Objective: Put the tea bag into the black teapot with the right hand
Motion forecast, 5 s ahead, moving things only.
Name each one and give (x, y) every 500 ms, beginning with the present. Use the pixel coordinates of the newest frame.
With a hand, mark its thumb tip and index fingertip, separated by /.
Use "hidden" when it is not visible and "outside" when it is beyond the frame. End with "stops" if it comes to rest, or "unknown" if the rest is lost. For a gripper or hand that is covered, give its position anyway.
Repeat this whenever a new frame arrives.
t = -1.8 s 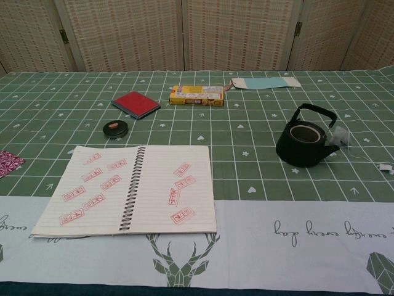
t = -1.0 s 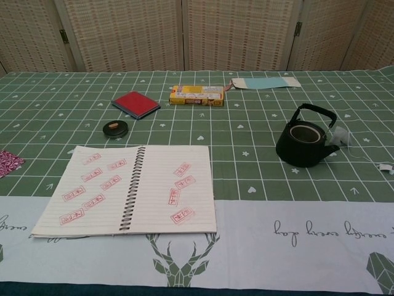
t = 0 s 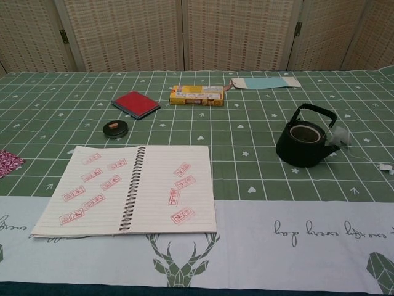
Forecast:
translucent white tea bag: (340, 136) (340, 136) (340, 136) (340, 136) (340, 136) (340, 136) (340, 136) (340, 137) (348, 138) (318, 118) (322, 113)
right robot hand: outside outside (393, 176)/(393, 162) (391, 175)/(390, 163) (388, 174)/(386, 163) (383, 170)/(384, 163) (383, 165)/(384, 161) (379, 142)/(379, 139) (368, 87)/(369, 83) (357, 17)/(359, 14) (341, 13)/(343, 9)

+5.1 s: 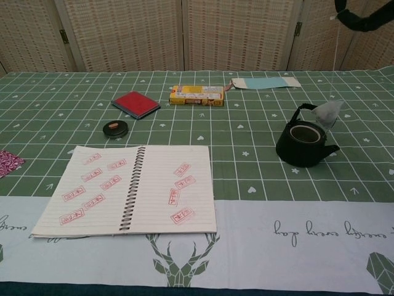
translucent white tea bag: (328, 114) (298, 99) (297, 113) (317, 126) (316, 125) (303, 124) (306, 131) stops
right robot hand: (338, 15)/(340, 11) (334, 31)/(335, 27) (334, 41)/(335, 36) (339, 42)/(341, 38) (328, 48)/(329, 44) (310, 52)/(311, 48) (334, 88)/(335, 85) (344, 143)/(343, 139) (347, 181)/(327, 154) (356, 183)/(324, 143) (368, 113)/(352, 99)

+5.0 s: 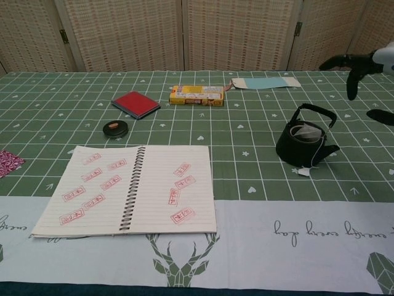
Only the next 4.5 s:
translucent white tea bag: (307, 133) (307, 133) (307, 133) (307, 133) (307, 134) (307, 136) (305, 139) stops
right robot hand: (368, 113)/(352, 99) (371, 126)/(340, 110) (344, 128)/(319, 117) (347, 138)/(319, 117) (332, 147)/(307, 128) (331, 157)/(307, 131) (331, 159)/(307, 134) (357, 115)/(315, 81) outside outside

